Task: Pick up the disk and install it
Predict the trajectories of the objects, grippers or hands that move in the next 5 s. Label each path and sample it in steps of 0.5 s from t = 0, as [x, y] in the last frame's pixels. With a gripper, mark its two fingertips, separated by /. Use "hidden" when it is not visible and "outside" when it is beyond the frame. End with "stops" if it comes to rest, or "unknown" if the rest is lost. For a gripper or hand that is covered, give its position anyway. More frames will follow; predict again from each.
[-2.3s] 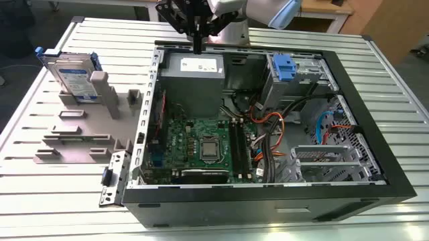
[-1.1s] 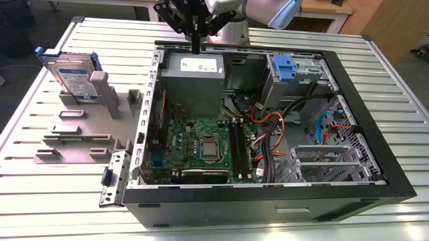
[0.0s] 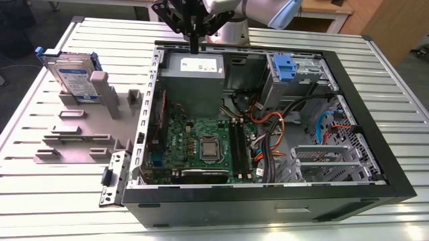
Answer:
gripper: [196, 51]/[196, 51] [182, 51]/[182, 51] [182, 51]/[182, 51] [181, 51]/[181, 51] [181, 51]/[180, 51] [178, 51]/[177, 51] [177, 51]/[177, 51] [177, 51]/[176, 51] [175, 51]/[175, 51] [172, 51]/[172, 51] [171, 51]/[170, 51]

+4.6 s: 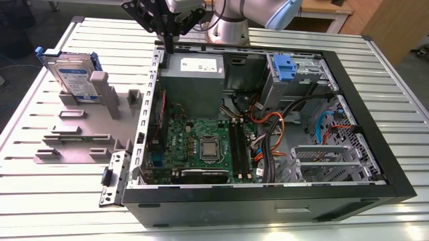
gripper: [172, 51]/[172, 51] [170, 51]/[170, 51] [170, 51]/[169, 51] [169, 51]/[169, 51] [168, 51]/[168, 51] [167, 51]/[167, 51] [166, 51]/[165, 51] [164, 51]/[163, 51] stops

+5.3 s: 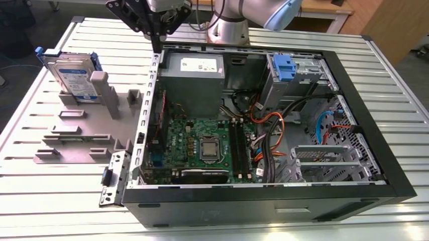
gripper: [160, 50]/[160, 50] [160, 50]/[159, 50] [159, 50]/[159, 50] [158, 50]/[158, 50] [157, 50]/[157, 50] [156, 50]/[156, 50] [156, 50]/[155, 50] [155, 50]/[154, 50] stops

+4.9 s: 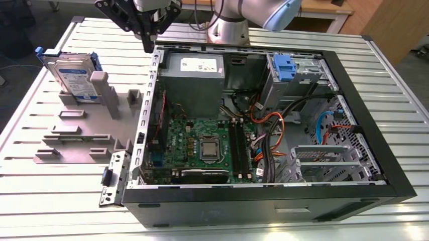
gripper: [152, 50]/[152, 50] [151, 50]/[150, 50] [150, 50]/[149, 50] [149, 50]/[148, 50] [148, 50]/[148, 50] [147, 50]/[147, 50] [146, 50]/[146, 50] [145, 50]/[145, 50] stops

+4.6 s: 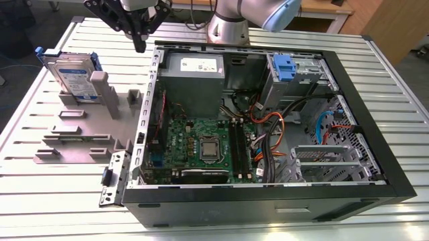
gripper: [144, 50]/[143, 50] [143, 50]/[142, 50] [142, 50]/[141, 50] [141, 50]/[141, 50] [140, 50]/[140, 50] [139, 50]/[139, 50] [138, 50]/[138, 50] [138, 50]/[137, 50] stops

